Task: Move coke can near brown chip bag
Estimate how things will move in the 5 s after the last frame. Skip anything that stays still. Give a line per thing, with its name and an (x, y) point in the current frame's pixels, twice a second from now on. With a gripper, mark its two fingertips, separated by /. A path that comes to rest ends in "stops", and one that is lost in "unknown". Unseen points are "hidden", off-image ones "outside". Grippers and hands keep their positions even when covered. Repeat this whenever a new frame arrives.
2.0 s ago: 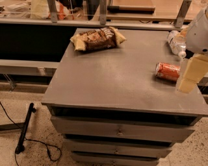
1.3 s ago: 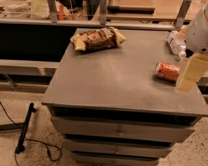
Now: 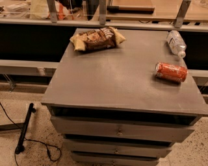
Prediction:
robot gripper: outside outside outside outside outside outside (193, 86)/(207, 55) (186, 84)/(200, 54) (184, 83)/(194, 53) (183, 83)/(191, 54) (185, 86)/(189, 56)

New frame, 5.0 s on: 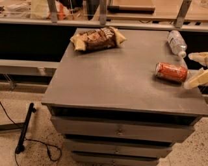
red coke can: (172, 72) (172, 72) (171, 72) (170, 70) (166, 65) (154, 62) (140, 57) (132, 47) (124, 36) (123, 37) (122, 38)
robot gripper: (185, 86)/(189, 56) (180, 87)/(183, 61) (175, 85)/(179, 64) (171, 80)/(176, 64) (167, 75)/(171, 59) (155, 71)/(159, 55) (140, 65)/(146, 51) (132, 56)/(138, 41) (124, 46)/(130, 32) (122, 46)/(128, 33) (120, 47)/(127, 33)

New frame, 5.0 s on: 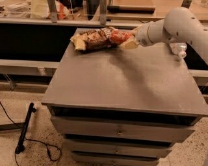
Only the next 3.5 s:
red coke can: (122, 38) (123, 41) (125, 42) (128, 43) (134, 43) (134, 43) (133, 44) (133, 45)
robot gripper: (120, 47)/(127, 33) (122, 49)/(128, 35) (125, 50)/(130, 37) (128, 52)/(134, 37) (132, 55)/(141, 35) (142, 59)/(157, 29) (158, 58)/(172, 28) (169, 55)/(179, 24)

